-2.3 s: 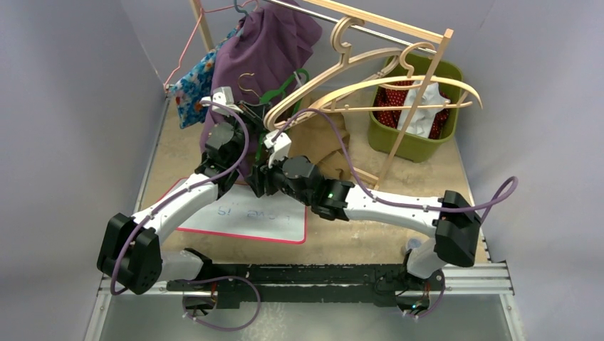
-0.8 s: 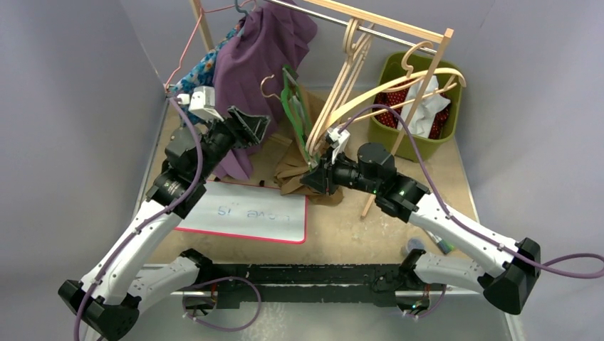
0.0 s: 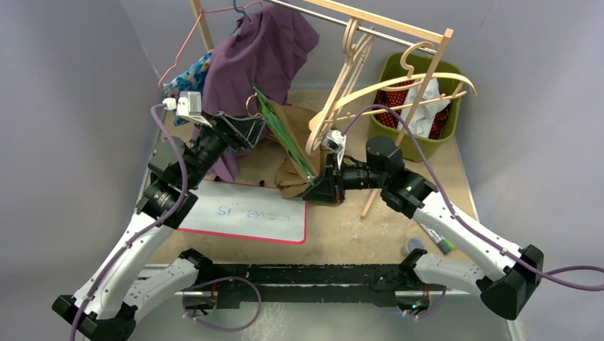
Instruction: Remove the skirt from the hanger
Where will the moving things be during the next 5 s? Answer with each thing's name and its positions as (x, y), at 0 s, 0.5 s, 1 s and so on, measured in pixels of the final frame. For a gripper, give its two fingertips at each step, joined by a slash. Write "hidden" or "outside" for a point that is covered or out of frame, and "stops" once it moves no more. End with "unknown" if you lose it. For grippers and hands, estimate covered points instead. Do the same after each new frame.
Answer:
robot's left gripper: (249, 115)/(265, 117) (273, 131)/(280, 128) (291, 125)/(292, 124) (284, 125)/(286, 123) (290, 124)/(292, 122) (295, 122)/(297, 120) (296, 121)/(298, 118) (295, 119)/(297, 117) (295, 117)/(297, 115) stops
robot's right gripper: (303, 196)/(303, 194) (306, 197)/(306, 194) (306, 199)/(306, 196) (312, 194)/(323, 173) (300, 198)/(302, 167) (299, 210)/(295, 178) (295, 205)/(292, 184) (296, 207)/(292, 184) (297, 196)/(297, 190) (300, 210)/(298, 182) (299, 197)/(298, 186)

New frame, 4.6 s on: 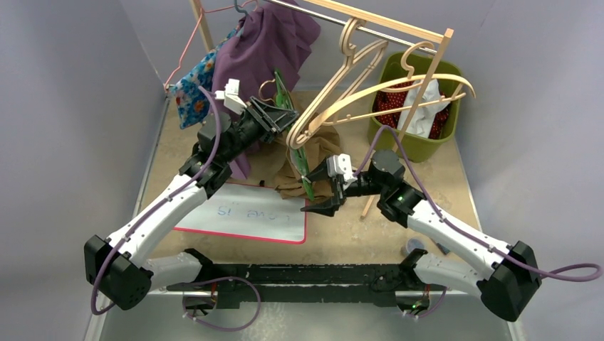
green plastic hanger: (292, 133) (291, 131) (294, 131) (296, 129) (297, 130) (298, 130) (299, 128) (305, 127) stops
robot's left gripper: (296, 115)/(298, 112) (296, 113)/(298, 110) (298, 113)/(299, 110) (299, 112)/(301, 110) (301, 113)/(302, 110) (301, 113)/(303, 111) (311, 111)/(313, 111) (314, 117)/(315, 117) stops
robot's right gripper: (300, 208)/(298, 182) (299, 197)/(298, 185) (299, 199)/(299, 170) (301, 206)/(299, 180) (297, 204)/(295, 171) (293, 218)/(291, 184) (293, 200)/(299, 175) (295, 185)/(297, 175) (290, 185)/(291, 181) stops

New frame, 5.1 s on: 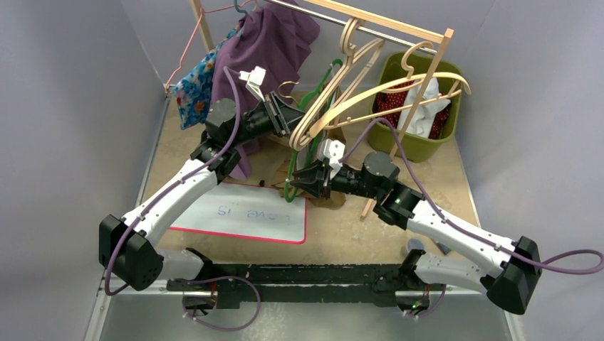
green plastic hanger: (307, 127) (306, 127) (301, 125) (299, 124) (291, 127) (283, 122) (285, 121) (288, 121) stops
robot's left gripper: (314, 117)/(315, 117) (314, 117)/(315, 117) (305, 113)/(307, 114) (300, 109)/(302, 110) (291, 111)/(292, 111) (279, 106)/(280, 106) (281, 107)/(282, 107) (284, 104)/(286, 104) stops
robot's right gripper: (290, 182)/(292, 175) (289, 181)/(289, 180) (282, 183)/(282, 183) (279, 181)/(279, 181) (274, 172)/(274, 172) (256, 202)/(270, 177) (268, 212)/(276, 177) (269, 207)/(273, 172) (260, 195)/(264, 165) (260, 191)/(261, 176) (259, 188)/(262, 172)

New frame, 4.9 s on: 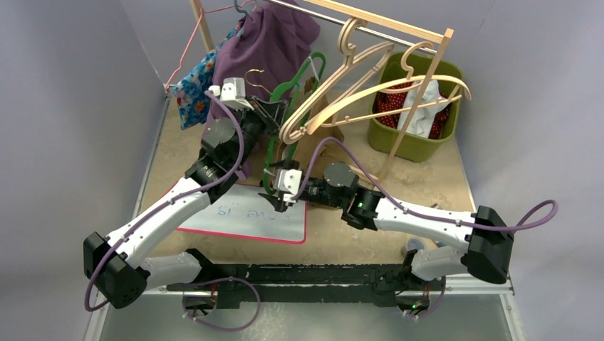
green plastic hanger: (288, 118) (289, 113) (290, 121) (286, 121) (284, 120) (281, 118) (284, 119) (286, 117) (283, 120) (284, 112) (275, 109)
robot's left gripper: (286, 101)/(287, 101) (285, 97)/(286, 97) (287, 104)/(288, 104) (285, 105)/(286, 104) (281, 101)/(282, 101) (277, 99)/(278, 99) (276, 101)/(277, 101) (276, 99)/(277, 99) (273, 102)/(274, 101) (277, 93)/(277, 93) (266, 91)/(267, 91)
robot's right gripper: (259, 190)/(265, 164) (260, 189)/(268, 161) (283, 198)/(297, 166) (284, 206)/(295, 175) (269, 198)/(275, 171) (269, 184)/(269, 183) (281, 185)/(281, 185) (284, 185)/(285, 182) (285, 190)/(287, 186) (284, 202)/(285, 196) (288, 200)/(292, 190)

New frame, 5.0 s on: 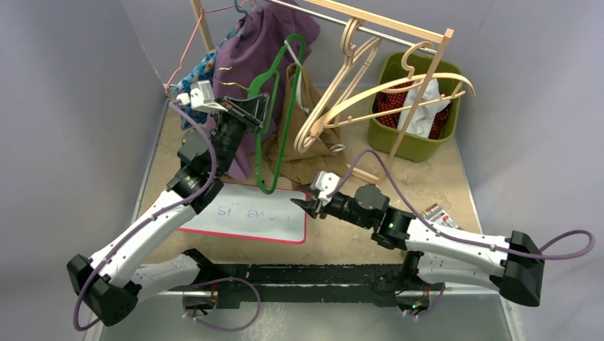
green plastic hanger: (275, 109) (274, 148) (276, 176) (275, 182) (276, 185) (275, 189) (274, 190) (273, 190) (272, 189) (269, 187) (260, 179)
brown skirt: (304, 139) (306, 153) (308, 161) (307, 162) (307, 163) (307, 164) (309, 165) (309, 165) (309, 165) (311, 168) (312, 170)
robot's left gripper: (265, 93)/(266, 93) (275, 125)/(276, 125) (281, 147)/(281, 147) (281, 158)/(282, 158) (282, 164)/(283, 164) (278, 168)/(278, 168) (281, 170)/(282, 170) (282, 171)/(283, 172) (282, 169)/(282, 170) (280, 169)/(281, 170) (266, 156)/(267, 156)
robot's right gripper: (291, 198)/(296, 187) (314, 186)/(334, 173) (312, 169)/(334, 159) (321, 160)/(330, 157) (333, 158)/(336, 157) (336, 158)/(345, 156) (338, 171)/(362, 162) (329, 160)/(353, 148) (333, 156)/(341, 152) (330, 156)/(348, 150) (344, 169)/(368, 163)

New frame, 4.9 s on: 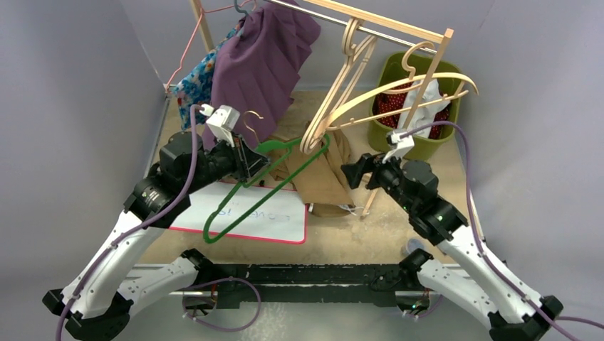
green plastic hanger: (261, 180) (251, 177) (245, 176) (244, 176) (243, 176) (240, 180) (237, 183) (237, 183) (241, 173) (245, 165) (250, 163)
brown skirt: (312, 170) (313, 170) (320, 171) (359, 178) (380, 192) (374, 193) (380, 198) (409, 166) (420, 112) (432, 62) (448, 47)
large wooden hanger: (399, 96) (397, 93) (395, 92) (391, 98) (396, 103) (396, 107) (400, 106) (405, 108) (405, 107) (407, 106) (412, 106)
robot's left gripper: (270, 158)/(271, 159) (257, 153)/(258, 153) (252, 156)/(253, 156) (251, 156)/(252, 156) (249, 156)/(251, 156) (245, 159)/(246, 159) (241, 161)/(242, 161) (243, 161)/(244, 161) (245, 148)/(246, 148) (248, 144)/(250, 144) (256, 140)/(257, 140)
robot's right gripper: (343, 165)/(367, 159) (328, 196)/(350, 195) (337, 193)/(338, 193) (398, 144)/(399, 144) (426, 134)/(426, 134) (427, 129)/(427, 129) (435, 143)/(436, 143) (462, 81)/(463, 81) outside outside outside

